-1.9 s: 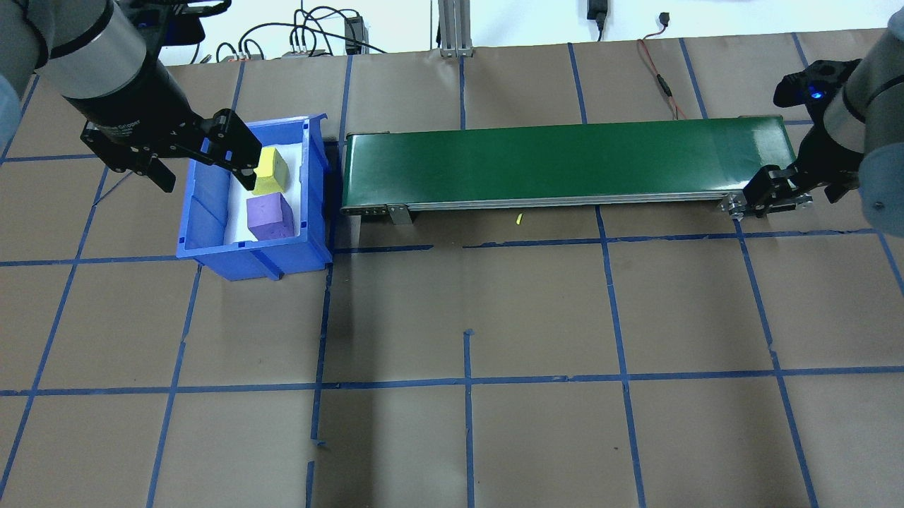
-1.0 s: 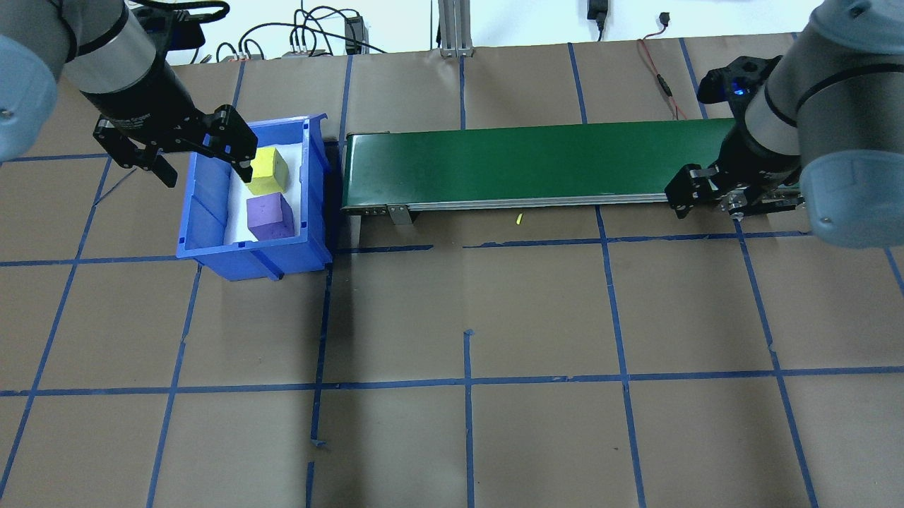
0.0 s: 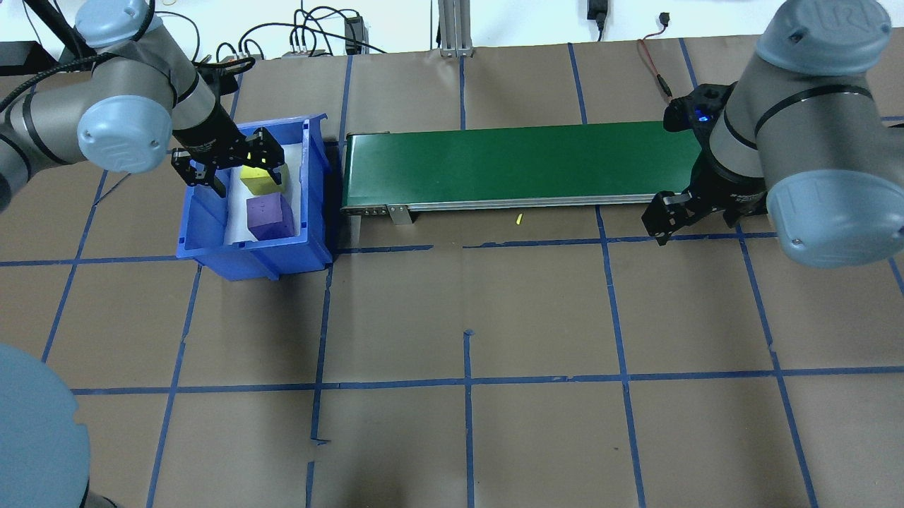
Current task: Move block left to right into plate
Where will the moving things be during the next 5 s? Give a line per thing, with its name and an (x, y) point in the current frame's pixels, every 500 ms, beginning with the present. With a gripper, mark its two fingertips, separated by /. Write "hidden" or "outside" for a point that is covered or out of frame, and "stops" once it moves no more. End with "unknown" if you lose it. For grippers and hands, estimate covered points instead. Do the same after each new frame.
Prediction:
purple block: (270, 216) (270, 216) (267, 213) (264, 180) (313, 161) (355, 157) (371, 155) (392, 155) (411, 154) (429, 153) (446, 152)
left gripper: (222, 193)/(278, 181) (234, 207)/(285, 196) (243, 210)/(282, 207) (239, 175)/(281, 173) (287, 153)/(331, 156) (331, 149)/(372, 153) (346, 150)/(390, 151) (335, 137)/(392, 133) (266, 131)/(325, 122) (226, 151)/(280, 142) (232, 168)/(283, 163)

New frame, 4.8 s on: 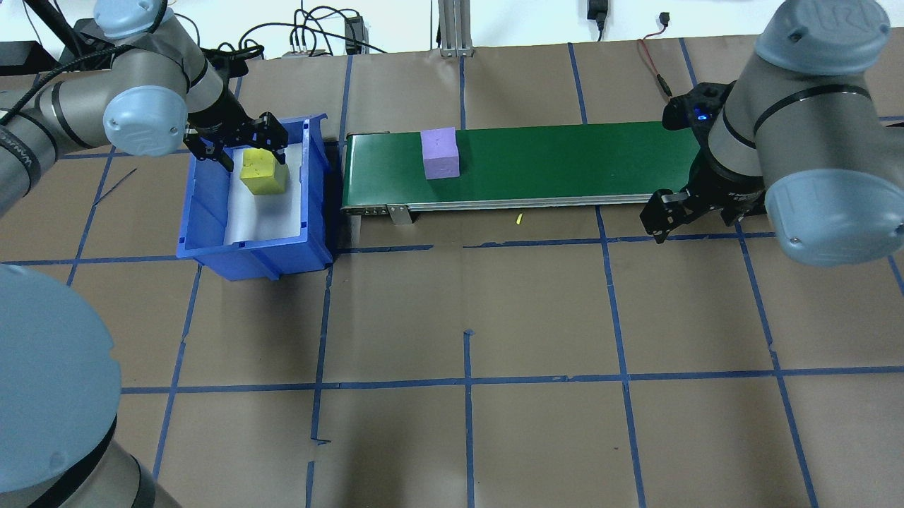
purple block: (439, 152) (457, 152) (476, 152) (495, 151) (511, 150) (529, 150) (550, 149) (571, 148) (587, 148) (604, 146) (627, 145)
yellow block: (264, 171) (264, 171) (256, 165) (248, 147) (274, 135) (326, 144) (368, 158) (384, 158) (401, 157) (415, 156) (440, 155)
left gripper: (229, 168)/(282, 161) (237, 167)/(283, 165) (233, 159)/(274, 162) (224, 139)/(263, 144) (248, 125)/(289, 130) (301, 135)/(340, 140) (343, 149)/(381, 151) (321, 144)/(372, 142) (263, 142)/(331, 139) (202, 155)/(282, 149) (168, 174)/(254, 168)
right gripper: (658, 241)/(729, 224) (658, 241)/(729, 224) (658, 241)/(729, 224) (658, 241)/(729, 224) (659, 240)/(729, 223) (652, 201)/(716, 188) (632, 151)/(689, 145) (606, 138)/(657, 141) (600, 129)/(649, 138) (599, 128)/(648, 139) (606, 138)/(651, 140)

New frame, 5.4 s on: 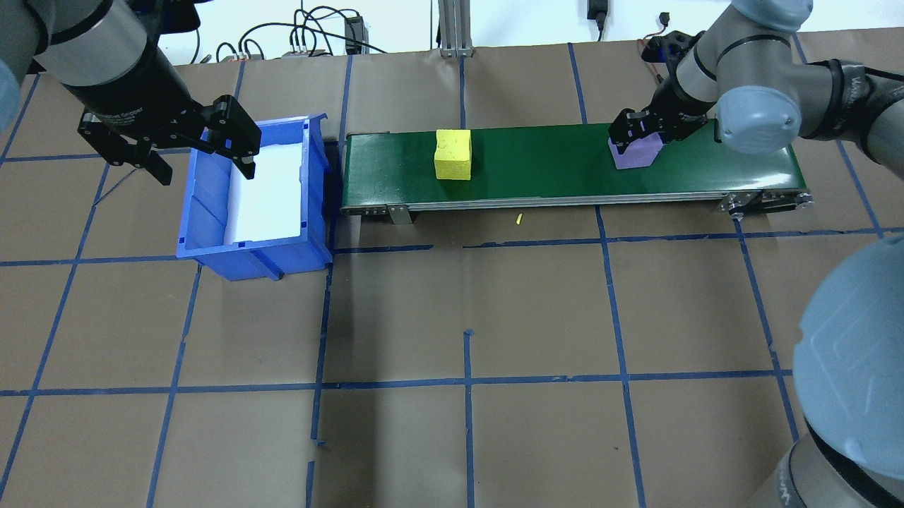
purple block: (636, 145) (700, 125) (872, 155) hidden hidden hidden hidden hidden hidden hidden hidden
yellow block: (453, 155) (469, 154) (492, 152) (512, 152) (531, 151) (550, 151) (567, 150) (586, 149) (606, 148) (622, 148) (643, 147)
right gripper: (619, 150)/(660, 140) (686, 133)/(716, 115) (870, 172)/(890, 144) outside outside outside outside (769, 165)/(812, 148) (655, 140)/(708, 137) (619, 135)/(671, 136) (616, 143)/(667, 137)

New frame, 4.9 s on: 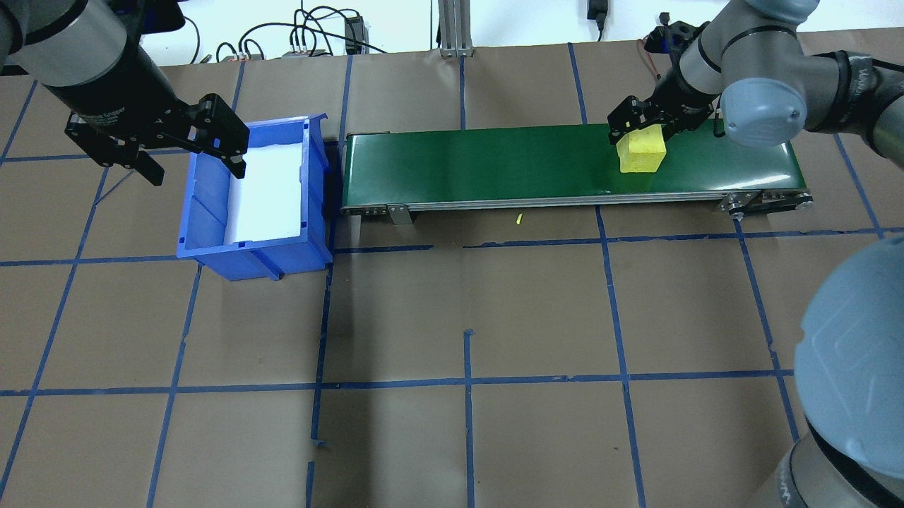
yellow block: (641, 147) (678, 147) (800, 149) hidden hidden hidden hidden hidden hidden hidden hidden
right gripper: (613, 141)/(665, 137) (654, 153)/(699, 135) (781, 159)/(815, 134) outside outside outside outside (881, 190)/(903, 172) (806, 171)/(844, 150) (678, 138)/(744, 111) (612, 142)/(686, 118)

